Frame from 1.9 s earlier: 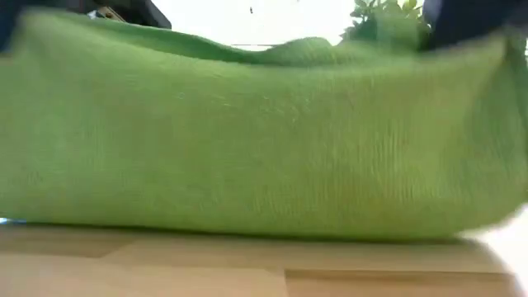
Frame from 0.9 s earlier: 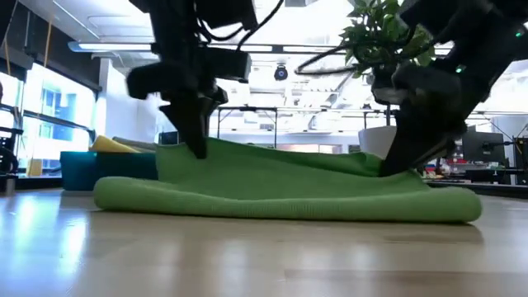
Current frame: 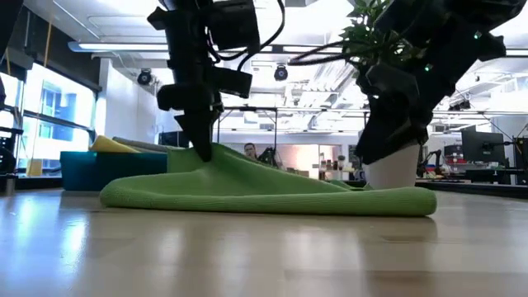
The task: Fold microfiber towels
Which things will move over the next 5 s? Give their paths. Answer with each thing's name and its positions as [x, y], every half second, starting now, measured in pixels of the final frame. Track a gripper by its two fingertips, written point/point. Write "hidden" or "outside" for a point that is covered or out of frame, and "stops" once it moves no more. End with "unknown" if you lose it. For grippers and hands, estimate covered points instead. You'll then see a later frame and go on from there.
green microfiber towel: [261, 186] [258, 192] [271, 193] [264, 194] [274, 198] [285, 201] [294, 199] [289, 199] [285, 202] stops
robot's left gripper: [208, 157]/[208, 157] [213, 153]/[211, 156] [198, 163]/[193, 162] [179, 194]/[171, 197] [164, 201]/[151, 195] [187, 190]/[175, 192] [153, 184]/[140, 185] [206, 183]/[198, 188] [174, 190]/[163, 193] [168, 173]/[153, 173] [185, 197]/[171, 200]
robot's right gripper: [355, 156]/[362, 163] [339, 175]/[347, 182] [346, 180]/[352, 183] [363, 165]/[368, 173] [385, 192]/[389, 197] [408, 203]/[410, 204] [415, 205]/[416, 204] [407, 201]/[409, 202] [408, 201]/[410, 201] [389, 141]/[395, 148] [379, 185]/[401, 196]

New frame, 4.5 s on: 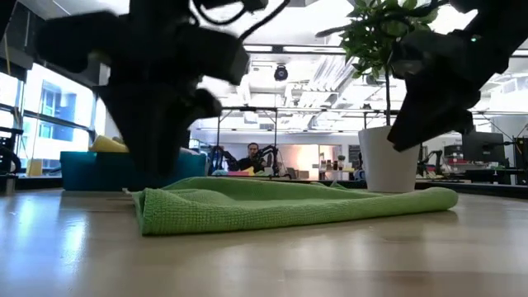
green microfiber towel: [280, 205] [283, 205] [285, 205] [287, 204] [303, 203] [358, 183] [371, 168] [361, 158] [345, 168] [327, 194] [327, 194]
robot's left gripper: [168, 173]/[153, 173] [185, 197]/[171, 200] [191, 204]/[179, 207] [203, 202]/[192, 205] [193, 178]/[181, 178] [150, 111]/[130, 103] [69, 63]/[30, 43] outside outside outside outside
robot's right gripper: [389, 141]/[395, 148] [379, 185]/[401, 196] [371, 202]/[385, 208] [369, 207]/[374, 209] [372, 202]/[372, 202] [396, 153]/[396, 153] [368, 105]/[368, 105] [319, 111]/[319, 111] [295, 143]/[297, 143] [292, 108]/[305, 114] [395, 174]/[376, 157]

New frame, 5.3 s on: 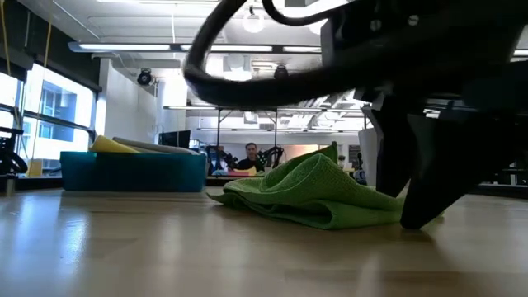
green microfiber towel: [327, 194] [306, 185] [275, 171] [207, 135] [162, 113] [152, 110] [141, 107] [125, 104] [107, 101] [149, 81] [207, 82]
robot's left gripper: outside outside outside outside [188, 3]/[166, 6] [198, 31]/[176, 39] [178, 4]/[154, 15] [179, 7]/[156, 17] [155, 13]/[154, 13] [165, 12]/[164, 12] [226, 10]/[226, 10]
robot's right gripper: [404, 230]/[381, 207] [355, 224]/[355, 222] [276, 158]/[276, 159] [190, 34]/[190, 34] [185, 32]/[185, 32] [193, 33]/[193, 33] outside outside outside outside outside

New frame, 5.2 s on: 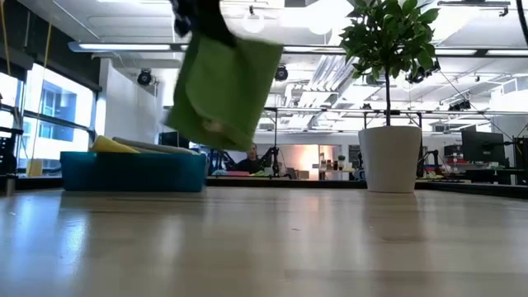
green microfiber towel: [224, 91] [207, 115] [191, 139] [168, 142] [154, 140] [156, 141] stops
robot's left gripper: [232, 45]/[232, 45] [235, 79]/[235, 79] [182, 120]/[182, 120] [136, 126]/[137, 127] [120, 139]/[122, 139] [125, 118]/[134, 120] [114, 88]/[121, 90] [108, 67]/[113, 61] [149, 66]/[149, 56] [147, 101]/[150, 94] [136, 121]/[141, 117]
robot's right gripper: outside outside [386, 31]/[376, 43] [391, 59]/[381, 70] [391, 58]/[382, 71] [391, 58]/[382, 72] [394, 74]/[386, 87] [394, 75]/[385, 86] [396, 73]/[386, 83] [370, 79]/[367, 86] [386, 99]/[381, 105]

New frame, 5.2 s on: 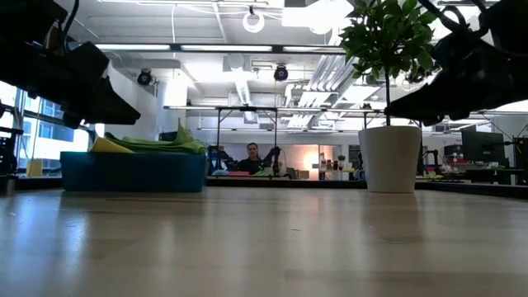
robot's left gripper: [137, 121]/[141, 117] [137, 121]/[141, 117] [137, 120]/[141, 116] [136, 102]/[141, 96] [128, 99]/[135, 93] [121, 102]/[129, 96] stops
robot's right gripper: [389, 106]/[385, 110] [396, 148]/[393, 146] [409, 166]/[405, 162] [402, 108]/[400, 110] [396, 100]/[398, 102] [401, 104]/[406, 106] stops

